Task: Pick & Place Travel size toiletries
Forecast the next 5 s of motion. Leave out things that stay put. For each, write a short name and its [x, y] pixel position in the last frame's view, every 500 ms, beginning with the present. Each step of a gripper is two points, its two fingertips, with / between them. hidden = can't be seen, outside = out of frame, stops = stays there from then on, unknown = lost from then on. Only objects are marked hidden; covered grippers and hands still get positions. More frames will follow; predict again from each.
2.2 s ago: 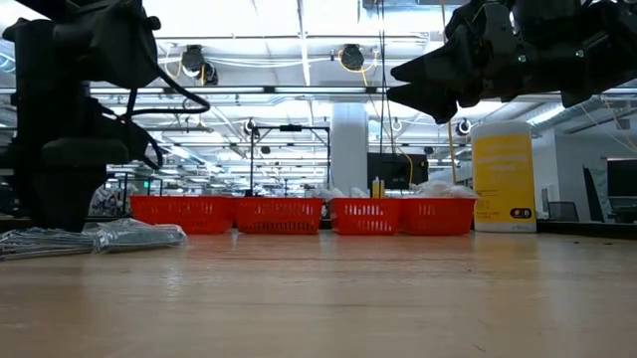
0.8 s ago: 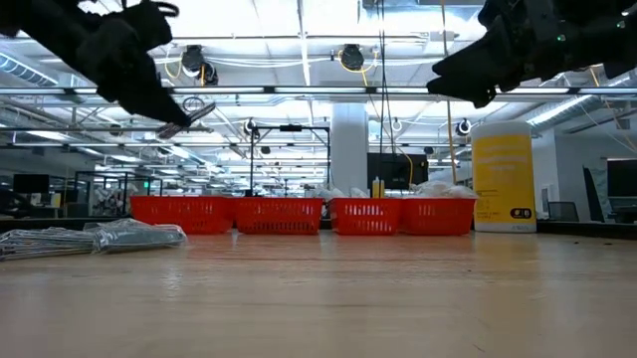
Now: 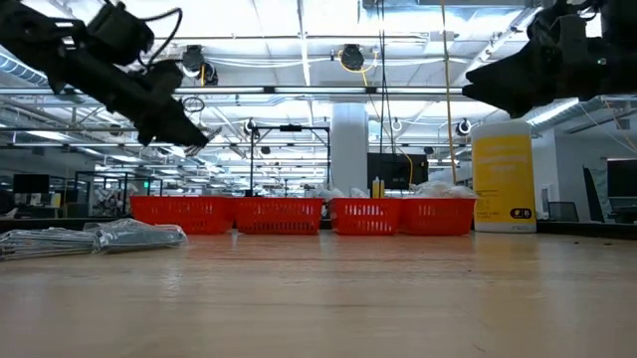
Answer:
clear-wrapped toiletry packet: [204, 140] [200, 166] [196, 191] hidden hidden hidden hidden hidden hidden hidden hidden
robot's left gripper: [207, 142]/[208, 141] [197, 193]/[199, 192] [196, 196]/[198, 195] [190, 199]/[198, 196] [203, 159]/[212, 152] [159, 162]/[158, 145] [79, 228]/[76, 218] [80, 248]/[78, 244] [102, 238]/[97, 243] [128, 226]/[114, 235] [124, 242]/[111, 249]

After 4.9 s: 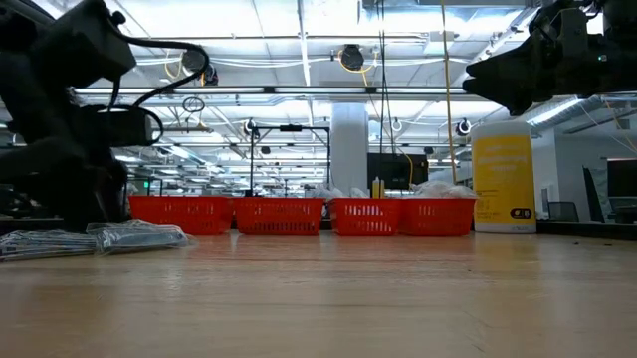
clear-wrapped toiletry packet: [121, 226] [123, 225] [135, 209] [147, 193] [176, 161] [199, 140] [195, 178] hidden hidden hidden hidden
robot's left gripper: [125, 238]/[111, 244] [122, 250]/[113, 254] [120, 251]/[119, 251] [139, 226]/[138, 226] [189, 159]/[189, 158] [207, 139]/[207, 139] [198, 177]/[199, 177] [191, 221]/[192, 222] [194, 200]/[200, 202] [187, 134]/[191, 123] [148, 194]/[150, 182]

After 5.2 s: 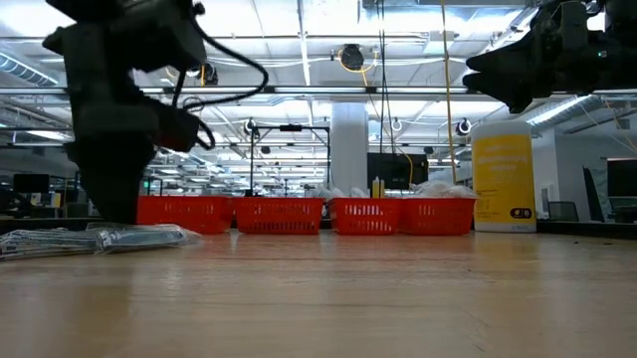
clear-wrapped toiletry packet: [159, 233] [173, 234] [183, 235] [183, 235] [183, 235] [185, 235] [198, 200] [194, 196] [191, 192] hidden hidden
robot's left gripper: [129, 237]/[133, 234] [127, 236]/[136, 241] [187, 199]/[188, 202] [193, 225]/[190, 231] [181, 248]/[175, 254] [191, 250]/[190, 251] [204, 204]/[203, 204] [192, 142]/[193, 142] [191, 169]/[192, 169] [187, 200]/[190, 201] [164, 181]/[172, 184]

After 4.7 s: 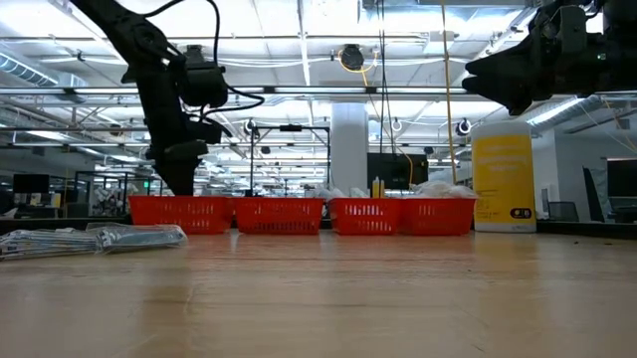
clear-wrapped toiletry packet: [72, 234] [72, 234] [72, 234] [72, 234] [72, 234] [80, 232] [129, 203] [171, 163] [185, 179] hidden hidden
robot's left gripper: [184, 199]/[190, 202] [158, 167]/[167, 168] [93, 181]/[122, 178] [71, 213]/[101, 209] [57, 255]/[87, 254] [60, 258]/[65, 259] [165, 176]/[168, 175] [203, 126]/[205, 125] [179, 181]/[181, 181] [186, 208]/[190, 209] [167, 192]/[179, 198]

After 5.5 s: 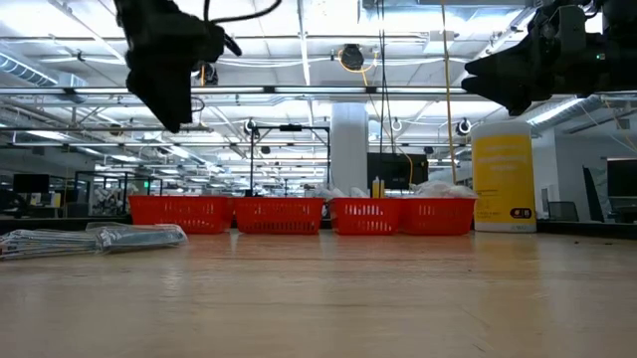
dark toiletry item in clear wrapper: [141, 238] [141, 238] [141, 238] [176, 234] [213, 221] [207, 153] [192, 110] [190, 172] [186, 180] [183, 192] hidden
robot's left gripper: [181, 136]/[191, 128] [158, 187]/[169, 182] [133, 246]/[146, 255] [173, 247]/[176, 249] [229, 236]/[229, 237] [218, 160]/[218, 160] [199, 115]/[199, 115] [196, 173]/[197, 173] [188, 184]/[192, 184] [180, 187]/[188, 187] [166, 155]/[180, 148]

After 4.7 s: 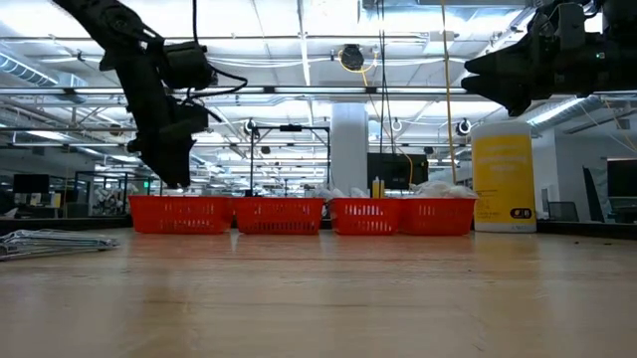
clear-wrapped toiletry packet: [66, 239] [66, 239] [66, 239] [64, 239] [59, 239] hidden hidden hidden [68, 233] [171, 212] [236, 145]
robot's left gripper: [177, 187]/[188, 187] [161, 139]/[173, 127] [83, 176]/[92, 161] [52, 245]/[60, 237] [52, 254]/[62, 260] outside/[14, 257] outside outside outside [172, 224]/[173, 224] [249, 147]/[249, 146]

